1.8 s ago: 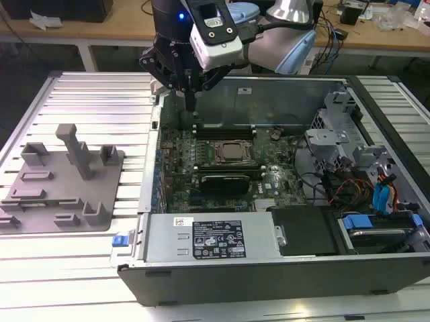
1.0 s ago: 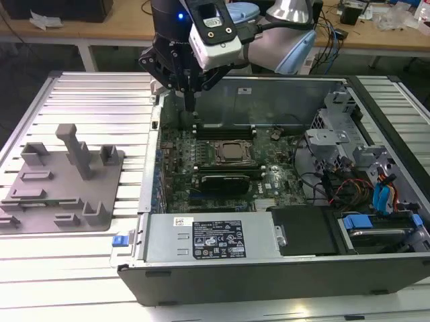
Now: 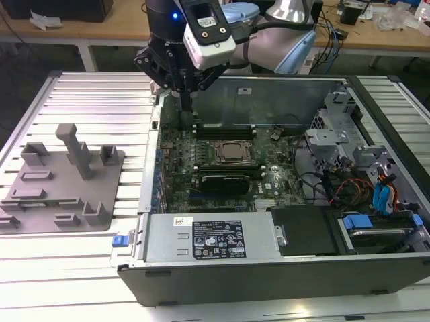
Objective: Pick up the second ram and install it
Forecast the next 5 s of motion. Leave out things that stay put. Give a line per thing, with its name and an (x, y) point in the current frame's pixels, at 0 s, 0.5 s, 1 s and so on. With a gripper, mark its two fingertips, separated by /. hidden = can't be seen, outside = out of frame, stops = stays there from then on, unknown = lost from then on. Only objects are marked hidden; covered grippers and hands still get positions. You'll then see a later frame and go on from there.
gripper: (183, 119)/(183, 119) (182, 119)/(182, 119) (180, 119)/(180, 119) (176, 119)/(176, 119) (171, 119)/(171, 119) (165, 119)/(165, 119) (161, 119)/(161, 119) (157, 119)/(157, 119) (149, 119)/(149, 119) (141, 119)/(141, 119) (131, 119)/(131, 119)

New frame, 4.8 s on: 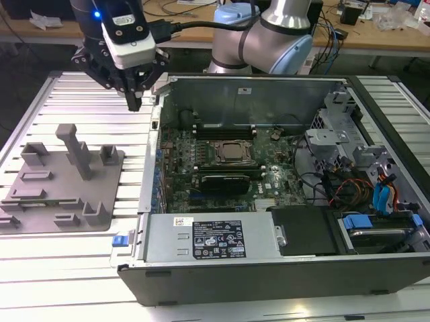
gripper: (136, 119)/(136, 119) (126, 119)/(126, 119) (122, 119)/(122, 119) (117, 119)/(117, 119) (113, 119)/(113, 119) (109, 119)/(109, 119) (104, 119)/(104, 119) (100, 119)/(100, 119) (95, 120)/(95, 120) (84, 120)/(84, 120) (76, 120)/(76, 120)

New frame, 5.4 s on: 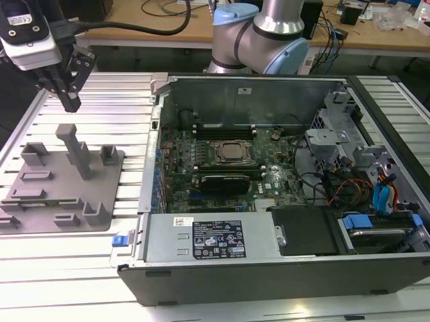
gripper: (72, 121)/(72, 121) (67, 121)/(67, 121) (60, 122)/(60, 122) (52, 124)/(52, 124) (45, 127)/(45, 127) (37, 133)/(37, 133) (31, 139)/(31, 139) (24, 142)/(24, 142) (19, 145)/(19, 145) (15, 147)/(15, 147) (13, 150)/(13, 150)

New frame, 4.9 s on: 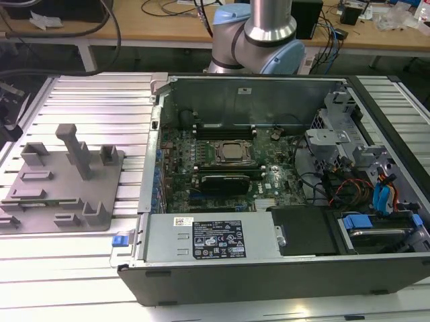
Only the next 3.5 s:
gripper: (13, 150)/(13, 150) (12, 154)/(12, 154) (12, 160)/(12, 160) (11, 166)/(11, 166) stops

